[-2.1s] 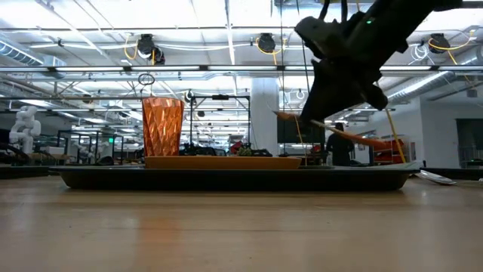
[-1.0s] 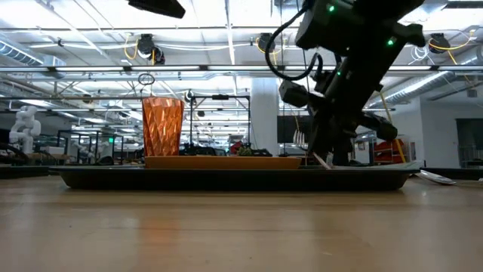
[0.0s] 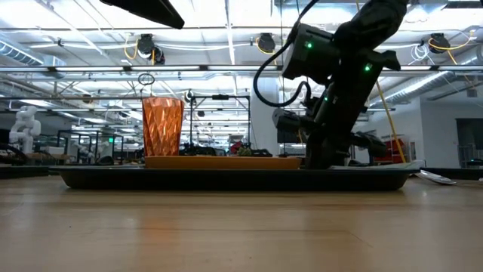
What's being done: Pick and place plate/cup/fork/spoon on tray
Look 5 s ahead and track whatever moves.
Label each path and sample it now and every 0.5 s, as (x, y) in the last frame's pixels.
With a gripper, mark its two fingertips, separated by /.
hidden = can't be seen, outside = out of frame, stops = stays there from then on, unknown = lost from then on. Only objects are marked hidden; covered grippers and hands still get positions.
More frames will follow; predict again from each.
spoon with orange handle: (459, 180) (459, 180) (459, 180) (459, 180) (459, 180) (459, 180) (459, 180) (457, 178) (438, 166) (389, 133) (330, 128)
robot's left gripper: (183, 26)/(172, 22) (183, 26)/(172, 22) (182, 26)/(171, 21) (163, 11)/outside outside outside stops
robot's right gripper: (314, 172)/(315, 172) (309, 171)/(316, 173) (319, 151)/(329, 153) (365, 123)/(373, 126) (455, 126)/(462, 124) (469, 157)/(479, 152) (473, 180)/(481, 176) (476, 180)/(478, 179) (443, 159)/(445, 159) (363, 124)/(365, 126) (319, 121)/(321, 122)

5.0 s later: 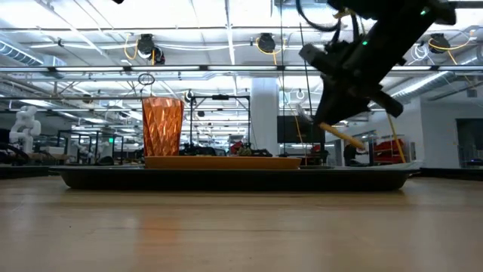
spoon with orange handle: (330, 128) (335, 153) (343, 162) (344, 166) (343, 167) (333, 174) (333, 174) (333, 174) (333, 174) (335, 174) (338, 174)
robot's right gripper: (319, 121)/(321, 122) (326, 146)/(329, 146) (338, 156)/(341, 157) (340, 163)/(343, 164) (335, 160)/(340, 161) (333, 159)/(341, 161) (327, 155)/(335, 159) (317, 152)/(325, 154) (320, 171)/(328, 173) (322, 151)/(330, 153) (349, 159)/(356, 160)

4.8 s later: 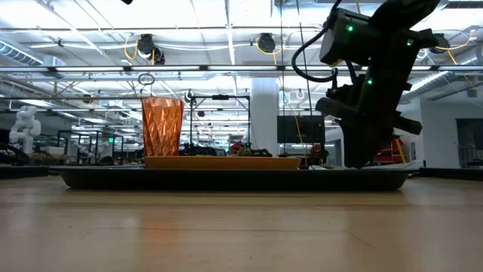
robot's left gripper: outside outside outside outside outside outside outside outside outside (135, 11)/(135, 11) (121, 37)/(121, 37)
robot's right gripper: (349, 159)/(357, 160) (351, 165)/(359, 166) (349, 165)/(357, 166) (348, 164)/(356, 165) (346, 163)/(354, 165) (356, 167)/(364, 168) (350, 165)/(358, 166) (316, 103)/(319, 106) (340, 72)/(340, 72) (371, 61)/(371, 61) (387, 67)/(387, 67)

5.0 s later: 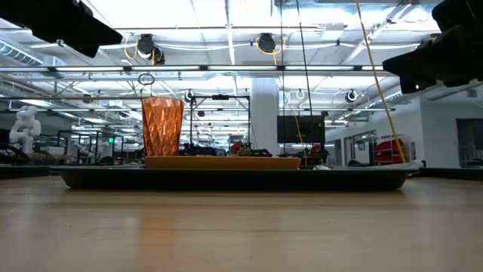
robot's left gripper: (121, 37)/(121, 37) (125, 38)/(125, 38) (132, 43)/(131, 42) (132, 43)/(131, 42) (132, 41)/(131, 40) (133, 38)/(132, 37) (133, 38)/(132, 37) (131, 31)/(129, 30) (130, 43)/(129, 42) (127, 71)/(126, 71) (123, 74)/(121, 73)
robot's right gripper: (387, 67)/(387, 67) (394, 40)/(394, 40) (397, 45)/(397, 45) (381, 60)/(381, 60) (384, 51)/(384, 51) (390, 55)/(390, 55) (387, 66)/(387, 66) stops

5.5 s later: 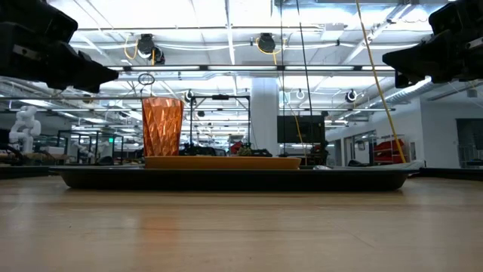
robot's left gripper: (117, 75)/(116, 74) (118, 86)/(117, 86) (115, 76)/(114, 76) (111, 64)/(111, 64) stops

